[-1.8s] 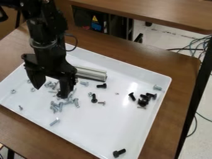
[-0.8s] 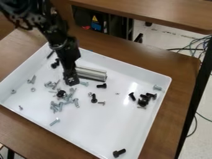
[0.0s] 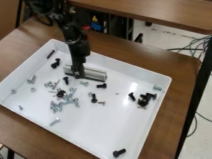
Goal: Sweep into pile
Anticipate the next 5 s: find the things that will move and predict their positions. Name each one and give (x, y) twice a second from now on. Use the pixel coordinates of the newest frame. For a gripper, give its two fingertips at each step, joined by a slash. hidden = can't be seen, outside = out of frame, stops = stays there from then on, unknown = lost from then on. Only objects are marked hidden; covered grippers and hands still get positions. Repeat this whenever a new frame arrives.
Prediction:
silver aluminum bar: (85, 73) (84, 73) (82, 73) (84, 79) (95, 95) (108, 116) (119, 120) (131, 110) (140, 99) (135, 100) (102, 87)
black socket bolt: (102, 86) (102, 86) (102, 86) (102, 86) (102, 86) hidden (102, 86) (102, 86) (102, 86) (100, 86) (91, 85)
black flanged screw: (94, 99) (94, 99) (94, 99) (94, 99) (94, 99) (94, 99) (94, 99) (94, 99) (94, 99) (93, 99) (89, 99)
black countersunk screw: (132, 97) (131, 97) (131, 97) (131, 97) (132, 97) (132, 97) hidden hidden (132, 90) hidden hidden
black robot gripper: (79, 68)/(78, 78) (82, 70)/(81, 78) (82, 69)/(81, 77) (82, 76)/(86, 84) (91, 93)/(98, 101) (105, 113)/(110, 122) (117, 116)/(122, 126) (130, 106)/(135, 115) (137, 95)/(145, 103) (130, 96)/(141, 101) (95, 85)/(108, 87)

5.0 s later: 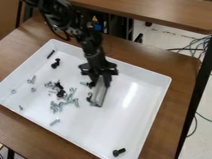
silver aluminum bar: (102, 87) (54, 76) (38, 67) (61, 64) (97, 99) (94, 116) (63, 105) (52, 94) (49, 83) (46, 73) (42, 62)
large black socket bolt: (119, 152) (119, 152) (119, 152) (119, 152) (119, 152) (119, 153) (121, 155) (123, 156) (121, 151) (119, 146) (117, 141)
silver bolt: (76, 103) (74, 98) (73, 94) (75, 89) (79, 86) hidden (78, 86) hidden hidden hidden (78, 84)
black socket bolt: (91, 85) (47, 74) (39, 73) (36, 72) (36, 72) (36, 72) (36, 72) (36, 72) hidden hidden hidden
black flanged screw: (89, 99) (37, 92) (20, 94) (14, 95) (14, 95) (14, 95) (14, 95) (14, 95) (13, 96) stops
black countersunk screw: hidden hidden (44, 65) (45, 66) (47, 67) (52, 67) hidden hidden hidden hidden (67, 58)
silver bolt: hidden hidden (60, 54) (60, 56) hidden hidden (73, 60) (71, 60) hidden hidden hidden
assorted small screws and nuts: (61, 95) (44, 94) (37, 93) (35, 93) (35, 93) (35, 93) (33, 92) (30, 86) (32, 81) (35, 77) (37, 72)
black robot gripper: (95, 85)/(108, 87) (48, 73)/(60, 77) (34, 64)/(45, 68) (57, 61)/(67, 67) (93, 94)/(102, 102) (91, 111)/(99, 120) (63, 101)/(68, 109) (54, 91)/(56, 99) (50, 80)/(53, 88) (47, 69)/(50, 77) (44, 59)/(47, 66)

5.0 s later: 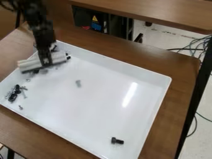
silver aluminum bar: (42, 62) (41, 80) (38, 91) (32, 91) (27, 91) (26, 87) (41, 72) (38, 63) (41, 72) (50, 92) (50, 101)
large black socket bolt: (117, 141) (121, 134) (123, 130) (122, 132) (121, 133) (119, 135) (118, 140) (117, 143) (118, 138) (119, 134) (119, 135)
silver bolt: (78, 84) (75, 89) (74, 93) (75, 95) (76, 96) (76, 96) (76, 89) (81, 83) (85, 83) (83, 83) (76, 87)
black flanged screw: (13, 97) (12, 97) (12, 97) hidden hidden hidden hidden (36, 74) hidden hidden hidden
assorted small screws and nuts: (37, 72) (37, 72) (38, 71) (40, 70) (42, 68) (44, 66) (47, 63) stops
black robot gripper: (44, 59)/(47, 66) (42, 77)/(47, 84) (38, 87)/(44, 95) (33, 87)/(37, 96) (27, 88)/(31, 96) (27, 84)/(30, 92) (42, 70)/(45, 78) (38, 61)/(44, 68) (42, 70)/(47, 78) (50, 90)/(54, 99) (49, 96)/(54, 110)

